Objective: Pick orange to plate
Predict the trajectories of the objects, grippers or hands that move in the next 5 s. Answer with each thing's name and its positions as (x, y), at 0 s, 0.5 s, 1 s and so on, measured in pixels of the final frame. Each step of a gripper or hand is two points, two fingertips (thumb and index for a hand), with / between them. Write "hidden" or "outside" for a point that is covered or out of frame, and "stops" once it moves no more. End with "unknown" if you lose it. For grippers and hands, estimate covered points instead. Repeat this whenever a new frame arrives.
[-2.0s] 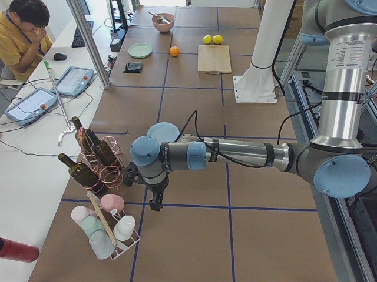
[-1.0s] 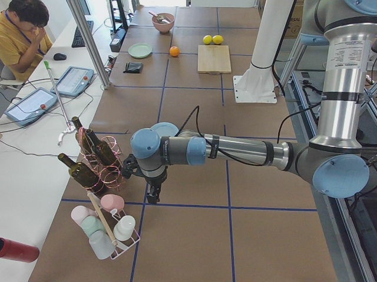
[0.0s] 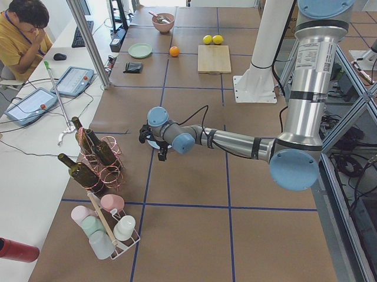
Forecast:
light blue plate: (162, 137) (162, 138) (163, 139) (167, 135) (171, 110) (175, 86) (180, 85) stops
left gripper: (161, 161)/(163, 157) (164, 158)/(165, 155) (166, 155)/(167, 152) (165, 149)/(167, 147) (169, 122)/(170, 120) (173, 96)/(174, 94) (177, 96)/(178, 93) (178, 93)/(179, 91) stops
right gripper: outside outside outside (188, 8)/(190, 7) (188, 9)/(190, 7) (188, 9)/(190, 8) (188, 11)/(190, 9) (185, 20)/(187, 18) (179, 33)/(181, 31) (173, 47)/(174, 44) (172, 50)/(173, 47)

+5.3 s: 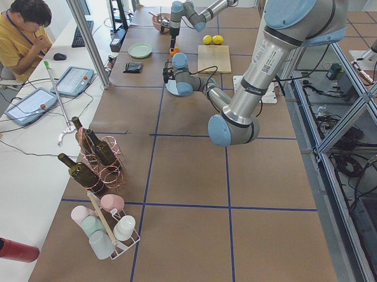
orange: (174, 51) (174, 51) (174, 51) (175, 55) (176, 65) (177, 75) (177, 79) (178, 83) (178, 83) (178, 83) hidden
right gripper: (172, 52)/(173, 49) (173, 53)/(174, 50) (174, 54)/(175, 50) (176, 58)/(177, 55) (177, 68)/(178, 64) (179, 77)/(180, 73) (179, 80)/(180, 76) (179, 84)/(180, 80) (179, 85)/(180, 80) (179, 76)/(180, 72) (179, 57)/(180, 54)
person's hand: (41, 38)/(45, 36) (43, 39)/(48, 39) (46, 41)/(50, 42) (48, 42)/(52, 44) outside outside outside outside outside outside outside

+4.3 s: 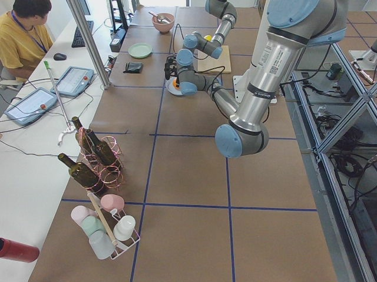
left gripper: (183, 90)/(184, 88) (182, 95)/(183, 92) (181, 100)/(182, 97) (170, 115)/(172, 112) (159, 135)/(161, 132) (156, 159)/(159, 155) (153, 183)/(156, 179) (154, 193)/(157, 189) (156, 198)/(159, 193) (158, 202)/(161, 198) (159, 202)/(162, 198)
right gripper: (179, 85)/(180, 80) (179, 65)/(180, 62) (179, 46)/(180, 43) (178, 24)/(179, 22) (177, 8)/(178, 6) (178, 7)/(179, 6) (179, 7)/(181, 5) stops

